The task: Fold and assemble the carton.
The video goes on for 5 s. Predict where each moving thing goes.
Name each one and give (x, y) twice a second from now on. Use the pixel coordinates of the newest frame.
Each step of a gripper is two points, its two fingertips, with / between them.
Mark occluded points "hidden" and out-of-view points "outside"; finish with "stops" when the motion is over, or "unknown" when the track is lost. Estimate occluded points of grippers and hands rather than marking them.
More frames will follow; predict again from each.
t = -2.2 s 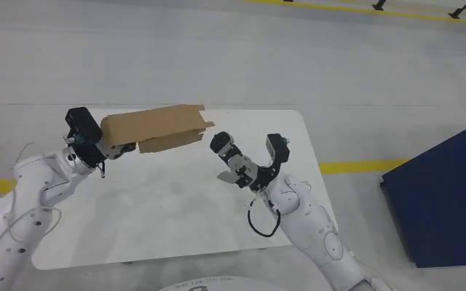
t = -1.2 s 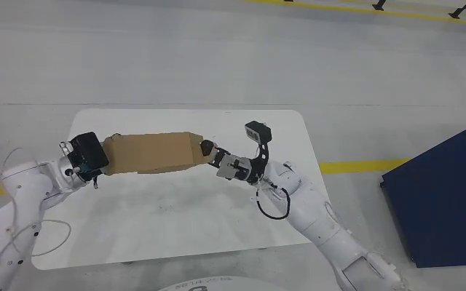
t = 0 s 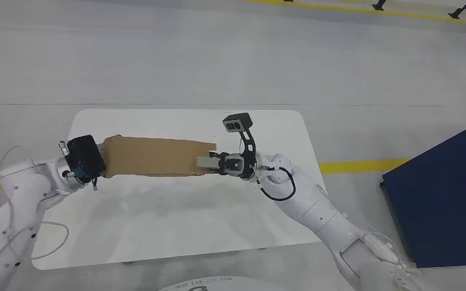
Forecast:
brown cardboard carton: (159, 156) (163, 146) (166, 135) (167, 133) (166, 131) (165, 131) (165, 145) (165, 155) (152, 158) (149, 160) (147, 166)
robot's left gripper: (155, 143)/(156, 143) (138, 122)/(152, 153) (69, 118)/(101, 167) (69, 118)/(101, 167) (81, 130)/(104, 174) (113, 139)/(115, 168) (141, 159)/(131, 173) (144, 155)/(130, 157) (152, 156)/(143, 157) (158, 161)/(152, 164) (163, 166)/(151, 173)
robot's right gripper: (200, 161)/(184, 159) (186, 161)/(186, 161) (197, 144)/(197, 144) (197, 144)/(197, 144) (195, 143)/(195, 143) (189, 137)/(189, 137) (197, 148)/(196, 148) (191, 159)/(190, 159) (176, 161)/(175, 161) (171, 162)/(171, 162) (170, 165)/(170, 165)

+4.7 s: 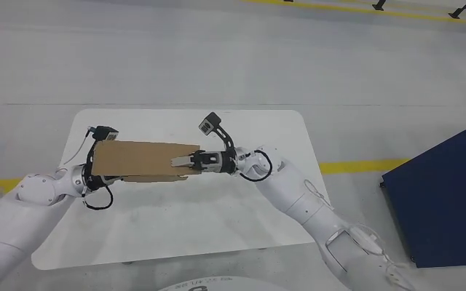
brown cardboard carton: (148, 161) (146, 169) (140, 181) (129, 175) (132, 159) (134, 154) (136, 153) (137, 152) (133, 155) (129, 157) (130, 161)
robot's left gripper: (158, 160)/(150, 164) (164, 168)/(152, 175) (160, 166)/(160, 166) (152, 159)/(152, 159) (150, 144)/(150, 144) (159, 142)/(159, 142) (164, 154)/(164, 153) (161, 153)/(161, 152) (157, 148)/(157, 148) (145, 139)/(145, 139) (150, 146)/(150, 146)
robot's right gripper: (170, 162)/(169, 162) (168, 167)/(168, 167) (170, 165)/(166, 170) (179, 157)/(171, 163) (174, 182)/(166, 188) (152, 166)/(149, 175) (153, 154)/(149, 162) (163, 147)/(155, 154) (163, 149)/(154, 157) (192, 145)/(176, 154) (177, 157)/(174, 164)

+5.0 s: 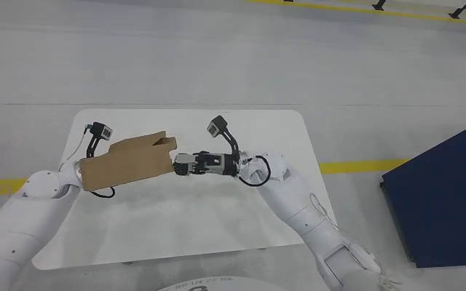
brown cardboard carton: (130, 161) (130, 162) (135, 166) (138, 168) (142, 161) (150, 148) (159, 138) (165, 124) (177, 116) (187, 121) (189, 135)
robot's left gripper: (150, 146)/(150, 146) (151, 147)/(150, 147) (156, 153)/(156, 152) (160, 155)/(160, 155) (163, 156)/(161, 154) (160, 159)/(151, 153) (160, 159)/(151, 153) (158, 156)/(149, 151) (126, 146)/(142, 170) (132, 145)/(151, 187) (154, 162)/(163, 213)
robot's right gripper: (177, 157)/(174, 164) (185, 149)/(180, 158) (170, 165)/(167, 172) (160, 170)/(160, 176) (162, 164)/(162, 164) (176, 148)/(176, 148) (184, 140)/(184, 140) (191, 127)/(190, 127) (206, 117)/(205, 117) (207, 120)/(207, 120) (214, 129)/(214, 129)

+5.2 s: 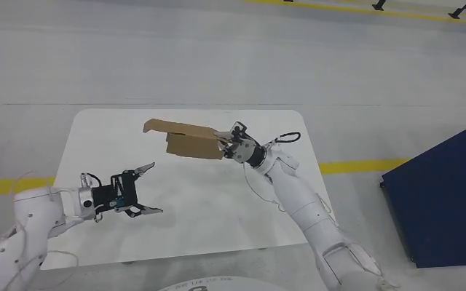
brown cardboard carton: (189, 140) (179, 151) (178, 148) (174, 151) (170, 153) (165, 155) (145, 155) (152, 163) (155, 167) stops
robot's left gripper: (154, 162)/(163, 213) (160, 155)/(169, 201) (159, 151)/(168, 183) (162, 149)/(169, 177) (168, 155)/(175, 179) (170, 164)/(170, 165) (152, 167)/(152, 168) (163, 179)/(163, 179) (167, 182)/(167, 182) stops
robot's right gripper: (213, 132)/(212, 133) (200, 139)/(200, 139) (200, 138)/(200, 138) (193, 141)/(193, 142) (186, 143)/(186, 143) (185, 144)/(185, 144) (223, 115)/(202, 147) (212, 107)/(186, 150) (199, 115)/(179, 163) (188, 118)/(171, 168) (207, 109)/(183, 159)

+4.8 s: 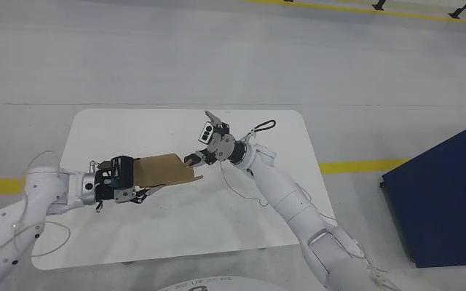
brown cardboard carton: (156, 171) (156, 169) (150, 167) (148, 166) (148, 167) (148, 168) (147, 169) (146, 172) (145, 173) (144, 171) (143, 169)
robot's left gripper: (168, 184)/(168, 185) (169, 183)/(169, 184) (165, 183)/(165, 184) (157, 180)/(157, 181) (163, 185)/(163, 185) (163, 184)/(163, 185) (161, 185)/(161, 185) (162, 188)/(162, 189) (160, 191)/(160, 192) (161, 194)/(161, 194) (157, 188)/(157, 189)
robot's right gripper: (207, 109)/(184, 159) (204, 108)/(179, 154) (234, 101)/(199, 144) (247, 97)/(206, 136) (212, 100)/(179, 148) (198, 105)/(172, 156) (211, 103)/(181, 152) (195, 109)/(173, 163) (197, 107)/(176, 162) (185, 112)/(169, 169) (191, 108)/(169, 163)

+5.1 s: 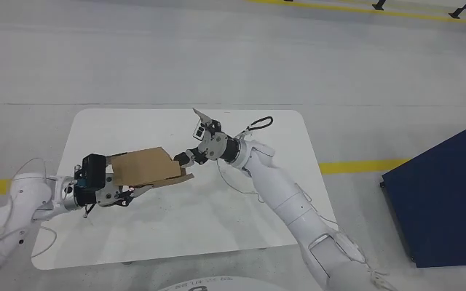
brown cardboard carton: (143, 169) (146, 170) (144, 168) (138, 165) (133, 161) (131, 161) (135, 166) (138, 170) stops
robot's left gripper: (156, 185)/(156, 185) (159, 184)/(159, 185) (159, 184)/(159, 185) (153, 182)/(153, 183) (147, 177)/(148, 178) (144, 178)/(144, 179) (151, 189)/(151, 190) (150, 189)/(150, 189) (154, 192)/(154, 192) (150, 190)/(150, 190) (144, 186)/(144, 186)
robot's right gripper: (196, 107)/(172, 159) (191, 109)/(169, 162) (171, 114)/(154, 168) (233, 111)/(196, 159) (227, 117)/(194, 166) (229, 115)/(195, 163) (216, 113)/(183, 163) (219, 112)/(186, 163) (197, 113)/(170, 167) (237, 104)/(199, 152) (247, 106)/(207, 152)

